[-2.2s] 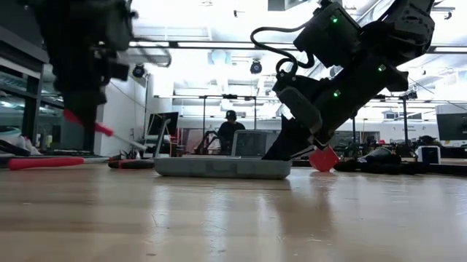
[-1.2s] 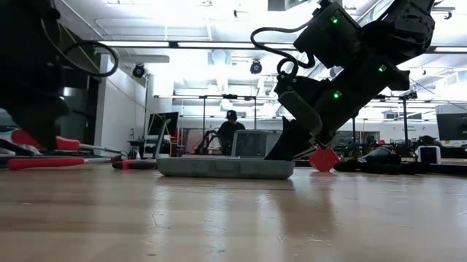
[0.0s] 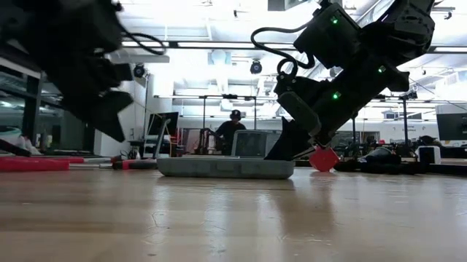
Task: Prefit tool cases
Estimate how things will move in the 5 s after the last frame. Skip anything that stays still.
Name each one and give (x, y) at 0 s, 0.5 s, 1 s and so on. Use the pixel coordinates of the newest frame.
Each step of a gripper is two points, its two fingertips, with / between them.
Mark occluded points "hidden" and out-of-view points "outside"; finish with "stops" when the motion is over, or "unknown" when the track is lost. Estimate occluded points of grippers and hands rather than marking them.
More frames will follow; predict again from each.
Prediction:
gray plastic tool case: (225, 167) (226, 167) (227, 167) (229, 167) (229, 167) (229, 167) (229, 167) (231, 168) (235, 168) (233, 168) (231, 168)
red-handled screwdriver: (48, 164) (48, 164) (52, 165) (57, 165) stops
tool with black and red handle: (137, 164) (137, 164) (141, 165) (146, 165) stops
robot's left gripper: (124, 139)/(125, 139) (115, 149)/(115, 149) (124, 150)/(124, 151) (184, 119)/(185, 119) (198, 146)/(198, 146) (215, 155)/(215, 156) (215, 154)/(216, 155) (230, 163)/(231, 163) (238, 165)/(239, 166) (224, 112)/(224, 112) (210, 134)/(208, 140)
robot's right gripper: (268, 165)/(268, 165) (269, 166)/(269, 166) (270, 165)/(270, 165) (268, 163)/(268, 163) (260, 155)/(260, 155) (254, 156)/(254, 156) (252, 153)/(252, 153) (254, 159)/(254, 159) (256, 166)/(256, 166) (256, 180)/(256, 180) (255, 179)/(255, 179)

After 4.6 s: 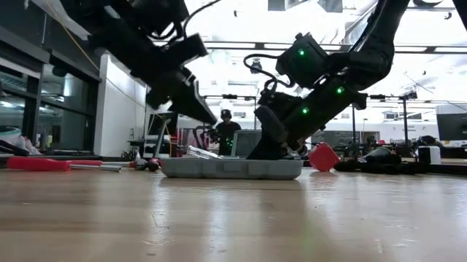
gray plastic tool case: (231, 168) (231, 168) (231, 168) (231, 168) (232, 169) (233, 169) (234, 169) (236, 170) (239, 170) (249, 170) (255, 173)
silver metal wrench: (205, 154) (205, 154) (205, 154) (177, 152) (148, 150) (123, 152) (117, 162) stops
robot's left gripper: (216, 120)/(215, 122) (210, 140)/(207, 147) (204, 159)/(203, 162) (201, 144)/(201, 145) (135, 133)/(135, 135) (103, 137)/(103, 140) (100, 135)/(101, 141) (150, 126)/(153, 129) (197, 113)/(201, 113) (212, 175)/(215, 175) (220, 121)/(219, 119)
robot's right gripper: (256, 179)/(256, 179) (256, 179)/(256, 179) (255, 179)/(255, 179) (255, 169)/(255, 169) (257, 170)/(257, 170) (257, 170)/(257, 170) (257, 170)/(257, 170) (251, 148)/(251, 148) (251, 136)/(251, 136) (273, 165)/(273, 165) (278, 162)/(278, 162)

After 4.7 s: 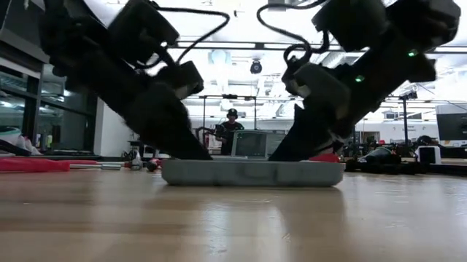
gray plastic tool case: (252, 172) (257, 173) (257, 173) (258, 171) (258, 172) (274, 166) (280, 170) (285, 173) (285, 173) (282, 173) (274, 174)
robot's left gripper: (212, 168)/(212, 167) (219, 109)/(218, 106) (200, 132)/(196, 128) (198, 139)/(197, 136) (201, 137)/(206, 139) (206, 167)/(211, 170) (213, 165)/(217, 168) (220, 155)/(225, 159) (220, 152)/(225, 156) (221, 152)/(226, 155) (217, 158)/(222, 161)
robot's right gripper: (277, 168)/(277, 168) (278, 162)/(278, 162) (266, 160)/(266, 160) (261, 160)/(261, 160) (249, 143)/(249, 143) (245, 148)/(246, 148) (252, 148)/(255, 150) (258, 151)/(261, 154) (263, 155)/(266, 158) (260, 168)/(263, 171) (242, 153)/(245, 158)

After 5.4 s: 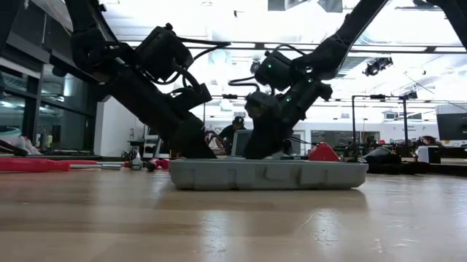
gray plastic tool case: (268, 174) (266, 174) (252, 174) (252, 174) (260, 174) (270, 175) (269, 175) (267, 175) (268, 176) (273, 176) (281, 177)
robot's left gripper: (215, 161)/(220, 164) (215, 161)/(220, 164) (220, 140)/(223, 142) (187, 152)/(189, 155) (197, 163)/(200, 164) (201, 162)/(204, 164) (204, 161)/(207, 162) (205, 160)/(208, 161) (210, 170)/(213, 171) (224, 140)/(226, 139) (194, 156)/(196, 156)
robot's right gripper: (245, 156)/(248, 161) (248, 158)/(251, 163) (250, 160)/(253, 164) (249, 158)/(252, 163) (249, 159)/(252, 163) (264, 154)/(267, 158) (266, 155)/(269, 159) (260, 167)/(263, 171) (232, 136)/(235, 144) (254, 156)/(257, 163) (258, 156)/(261, 162)

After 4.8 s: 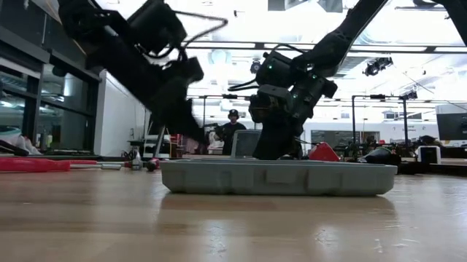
gray plastic tool case: (277, 177) (287, 177) (299, 176) (311, 175) (322, 174) (338, 177) (343, 178) (343, 178) (341, 178) (341, 178) (346, 179)
robot's left gripper: (208, 143)/(210, 144) (195, 155)/(197, 156) (195, 166)/(197, 166) (212, 178)/(216, 178) (215, 178)/(219, 178) (215, 177)/(219, 177) (218, 159)/(220, 159) (245, 125)/(247, 124) (254, 123)/(256, 118) (273, 157)/(275, 148) (276, 161)/(277, 155)
robot's right gripper: (258, 158)/(261, 164) (262, 152)/(265, 157) (269, 159)/(273, 163) (269, 165)/(273, 170) (260, 159)/(264, 165) (243, 115)/(244, 126) (291, 147)/(292, 151) (301, 167)/(301, 167) (304, 136)/(304, 138) (329, 131)/(329, 132) (334, 130)/(334, 131)

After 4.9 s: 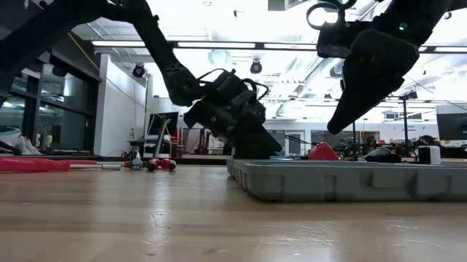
gray plastic tool case: (345, 179) (350, 181) (349, 182) (349, 182) (349, 182) (349, 182) (341, 176) (333, 170) (325, 164) (336, 142) (338, 163)
robot's left gripper: (278, 159)/(279, 150) (280, 163)/(281, 159) (278, 146)/(278, 146) (270, 145)/(270, 142) (277, 159)/(280, 143) (278, 166)/(281, 152) (282, 160)/(282, 160) (277, 142)/(277, 142) (289, 115)/(289, 115) (303, 75)/(303, 75) (283, 112)/(283, 112)
robot's right gripper: (333, 129)/(333, 130) (334, 130)/(334, 131) (333, 130)/(333, 130) (352, 149)/(352, 149) (355, 140)/(356, 143) (355, 141)/(355, 143) (353, 142)/(354, 144) (359, 140)/(358, 143) (370, 181)/(369, 182) (352, 174)/(352, 175) (356, 167)/(356, 169)

